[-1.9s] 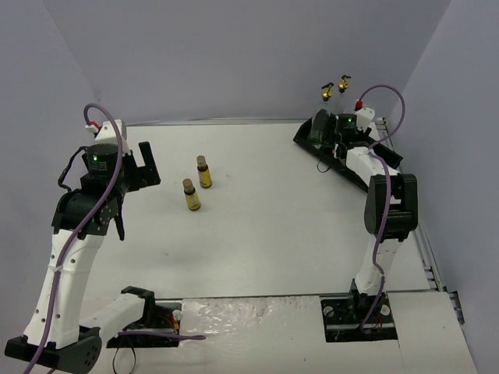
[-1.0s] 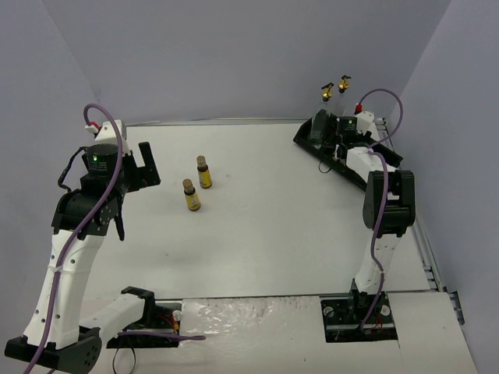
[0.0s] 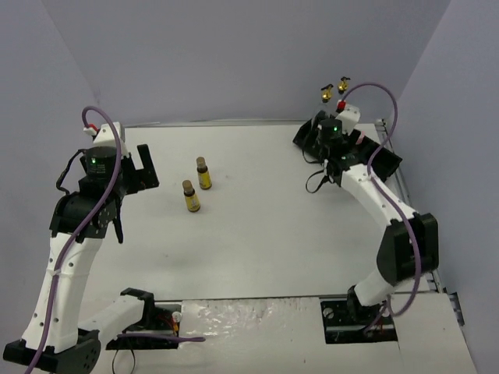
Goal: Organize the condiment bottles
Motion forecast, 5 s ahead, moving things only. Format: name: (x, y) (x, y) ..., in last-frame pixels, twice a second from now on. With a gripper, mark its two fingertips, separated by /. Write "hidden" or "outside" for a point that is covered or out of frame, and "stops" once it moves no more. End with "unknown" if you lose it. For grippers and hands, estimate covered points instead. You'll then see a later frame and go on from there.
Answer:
yellow-labeled brown bottle: (204, 173) (204, 173) (204, 173) (204, 173) (204, 173) (204, 173) (204, 173) (208, 173) (228, 174) (283, 153) (351, 155)
robot's left gripper: (121, 175)/(154, 169) (113, 176)/(148, 170) (108, 179)/(143, 171) (107, 179)/(142, 172) (107, 179)/(142, 172) (106, 180)/(142, 173) (105, 180)/(141, 173) (105, 180)/(140, 173) (107, 183)/(142, 176) (112, 181)/(147, 175) (119, 182)/(152, 176)
robot's right gripper: (316, 137)/(337, 145) (218, 147)/(240, 144) (198, 150)/(218, 146) (192, 161)/(211, 155) (191, 166)/(208, 161) (189, 168)/(206, 162) (192, 173)/(207, 168) (197, 170)/(205, 167) (212, 174)/(220, 171) (280, 141)/(289, 142) (350, 152)/(358, 156)

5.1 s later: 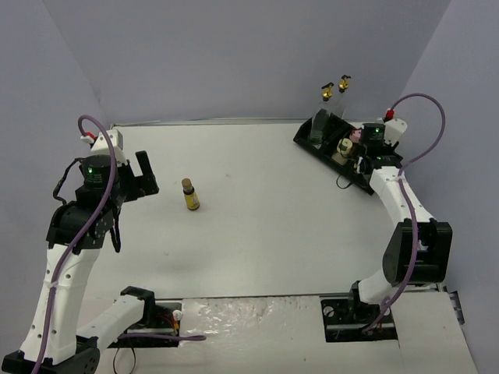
yellow-labeled brown bottle: (365, 156) (366, 160) hidden hidden hidden hidden hidden hidden hidden hidden (382, 154)
robot's left gripper: (122, 182)/(155, 176) (130, 181)/(162, 175) (138, 179)/(168, 174) (138, 179)/(169, 174) (139, 179)/(169, 174) (140, 180)/(170, 176) (140, 181)/(170, 176) (142, 181)/(172, 177) (143, 181)/(173, 177) (141, 182)/(171, 177) (135, 185)/(166, 179)
robot's right gripper: (365, 153)/(373, 158) (370, 158)/(377, 163) (372, 153)/(378, 158) (379, 148)/(385, 154) (384, 151)/(390, 156) (383, 150)/(389, 155) (380, 146)/(392, 158) (381, 147)/(395, 162) (380, 146)/(395, 162) (352, 146)/(371, 160) (235, 190)/(259, 187)

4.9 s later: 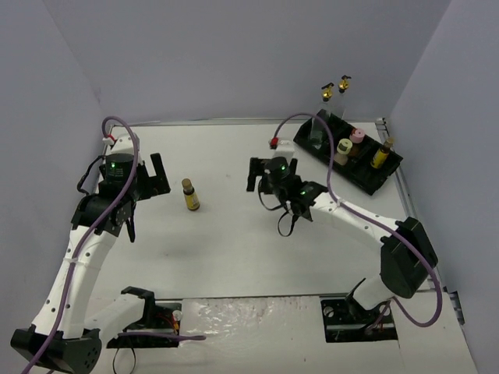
robot's left gripper: (136, 184)/(166, 179) (125, 178)/(157, 170) (121, 179)/(153, 170) (120, 179)/(153, 170) (116, 178)/(149, 169) (115, 179)/(148, 170) (116, 181)/(149, 172) (123, 181)/(155, 173) (132, 182)/(163, 175) (138, 183)/(168, 176) (141, 182)/(170, 175)
robot's right gripper: (251, 179)/(275, 179) (212, 195)/(234, 186) (188, 201)/(208, 188) (177, 199)/(197, 187) (184, 196)/(191, 191) (189, 193)/(196, 189) (254, 161)/(264, 160) (342, 158)/(351, 162) (374, 165)/(382, 171) (370, 161)/(377, 167) (374, 162)/(381, 168)

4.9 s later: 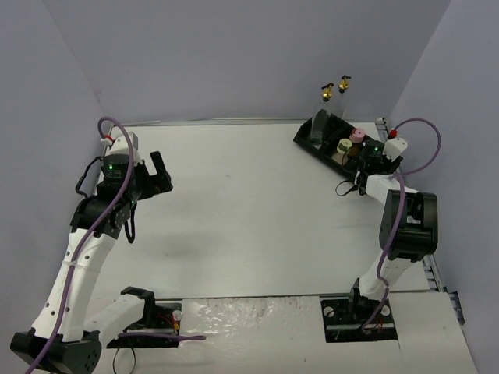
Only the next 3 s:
robot's left gripper: (141, 183)/(170, 176) (141, 182)/(170, 175) (141, 182)/(171, 175) (141, 182)/(171, 175) (142, 183)/(171, 176) (141, 165)/(171, 159) (165, 132)/(198, 133)
robot's right gripper: (372, 161)/(379, 167) (376, 166)/(382, 172) (375, 164)/(383, 171) (371, 158)/(386, 171) (372, 151)/(392, 169) (314, 124)/(341, 135) (279, 118)/(310, 121)

